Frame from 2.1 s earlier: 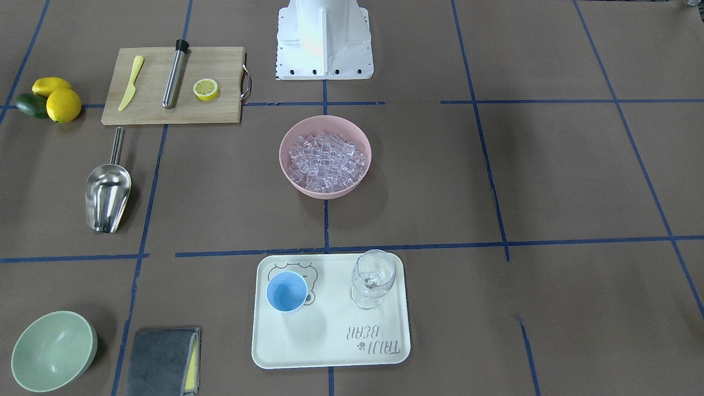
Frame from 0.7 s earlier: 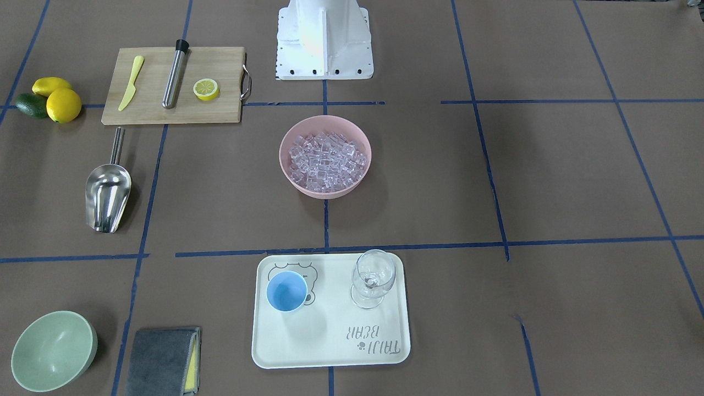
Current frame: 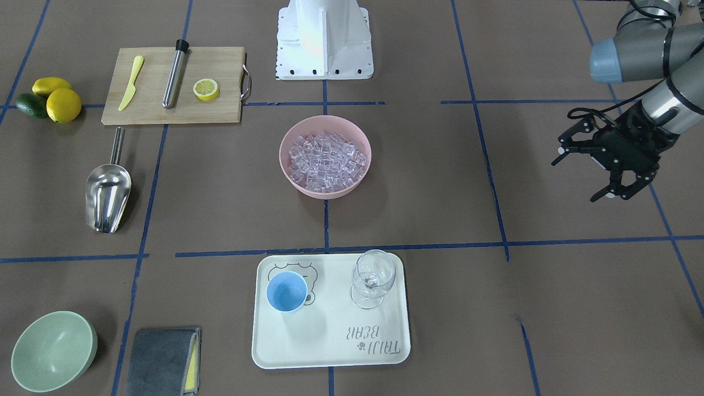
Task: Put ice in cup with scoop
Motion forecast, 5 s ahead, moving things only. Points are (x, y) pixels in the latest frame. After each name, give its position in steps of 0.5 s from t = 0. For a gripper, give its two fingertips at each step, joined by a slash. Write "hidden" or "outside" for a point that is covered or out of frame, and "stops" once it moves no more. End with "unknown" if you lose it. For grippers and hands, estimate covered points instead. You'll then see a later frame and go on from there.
metal scoop: (109, 190) (109, 190) (109, 190) (109, 190) (109, 190) (109, 190) (110, 189) (113, 187) (115, 185) (121, 182) (130, 180)
robot's left gripper: (596, 198)/(559, 166) (535, 190)/(508, 155) (511, 186)/(487, 149) (505, 189)/(483, 153) stops
robot's right gripper: outside (45, 150)/(1, 151) (106, 139)/(67, 139) (132, 146)/(94, 147) (141, 152)/(105, 153) (129, 154)/(119, 153) (126, 146)/(118, 146) (124, 142)/(115, 144) (127, 148)/(117, 151) (133, 151)/(123, 155) (124, 162)/(113, 167)

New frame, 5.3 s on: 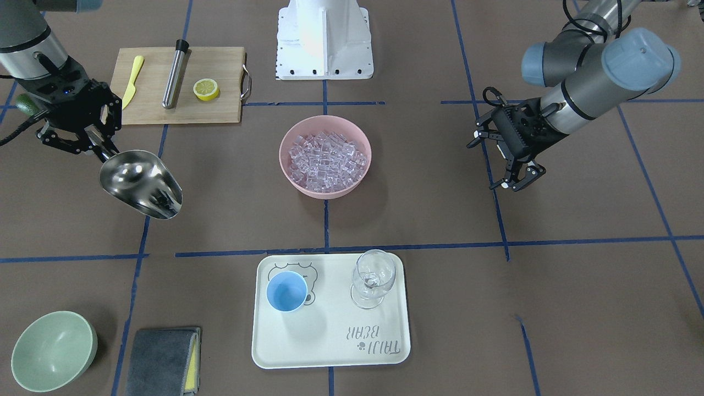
metal scoop: (135, 178) (162, 164) (188, 149) (211, 138) (230, 129) (248, 124) (259, 125) (261, 128) (263, 130) (269, 134) (276, 137)
robot's left gripper: (492, 187)/(471, 150) (469, 184)/(452, 147) (418, 181)/(409, 147) (395, 183)/(388, 151) (389, 184)/(383, 152) (388, 185)/(382, 152) (386, 184)/(380, 152) (383, 184)/(377, 152) stops
robot's right gripper: (116, 154)/(106, 160) (127, 127)/(119, 134) (145, 118)/(138, 126) (168, 119)/(163, 126) (188, 114)/(185, 122) (205, 100)/(202, 108) (219, 105)/(217, 113) (221, 106)/(220, 115) (221, 112)/(221, 121) (227, 113)/(227, 121) (234, 123)/(233, 132)

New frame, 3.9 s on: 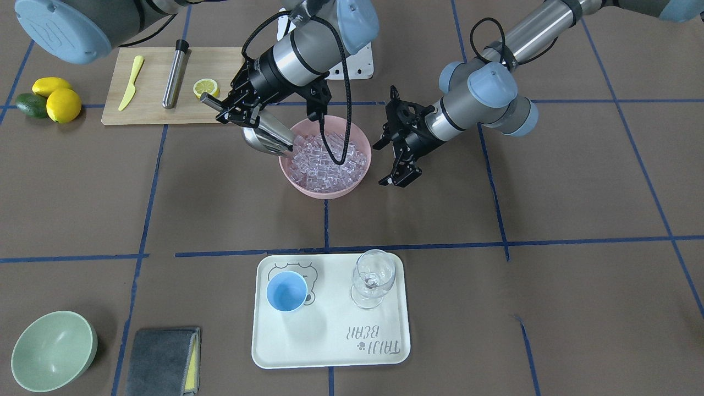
metal scoop: (262, 130) (268, 133) (274, 136) (280, 139) (285, 142) (289, 146) (290, 153) (289, 156) (290, 156) (295, 155) (300, 153)
robot's right gripper: (221, 111)/(220, 120) (226, 112)/(226, 121) (232, 121)/(232, 130) (238, 125)/(237, 134) (241, 130)/(241, 139) (244, 141)/(245, 149) (246, 152)/(247, 160) (246, 163)/(247, 170) (252, 165)/(252, 173) stops

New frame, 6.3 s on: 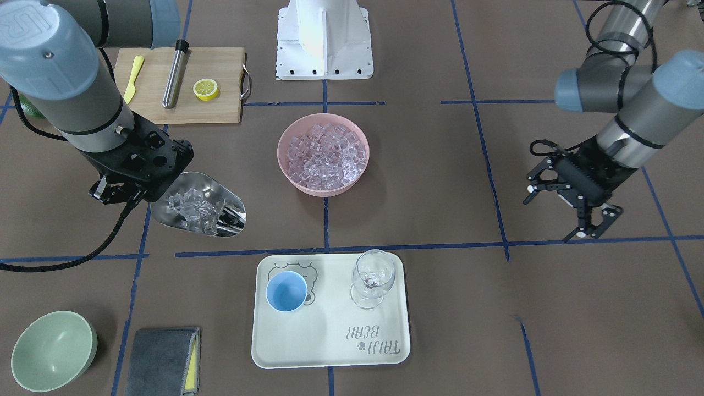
metal scoop: (191, 201) (204, 220) (214, 234) (221, 240) (227, 246) (229, 247) (226, 244) (224, 242) (197, 243) (162, 246) (126, 243)
portion of clear ice cubes: (192, 208) (205, 225) (217, 239) (228, 247) (239, 256) (253, 266) (268, 279) (284, 292) stops
robot's left gripper: (567, 239)/(531, 205) (678, 223)/(628, 193) outside/(669, 173) outside/(676, 170) outside/(677, 170) outside/(676, 171) outside/(676, 171) outside/(676, 171) outside/(673, 169) stops
robot's right gripper: (156, 185)/(148, 194) (165, 196)/(157, 204) (176, 196)/(167, 204) (191, 200)/(183, 207) (191, 195)/(182, 202) (190, 191)/(181, 199) (184, 188)/(174, 195) (182, 185)/(172, 192) (181, 185)/(171, 193) (147, 189)/(136, 196) (79, 176)/(66, 182)

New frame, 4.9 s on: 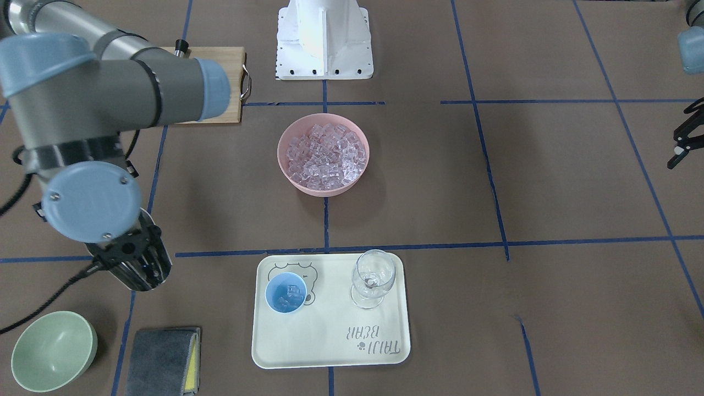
metal scoop: (134, 249) (97, 221) (60, 193) (36, 172) (63, 175) (81, 180) (96, 184) stops
robot's left gripper: outside/(672, 168) outside/(673, 169) outside/(673, 169) outside/(673, 168) outside/(672, 168) outside/(672, 169) outside/(672, 169) outside/(672, 170) outside/(675, 173) outside/(691, 167) outside
robot's right gripper: (95, 183)/(82, 189) (45, 154)/(31, 156) (53, 124)/(40, 124) (65, 128)/(54, 128) (103, 144)/(93, 144) (114, 145)/(105, 145) (117, 145)/(107, 145) (127, 146)/(91, 146) (95, 155)/(50, 157) (22, 163)/outside outside

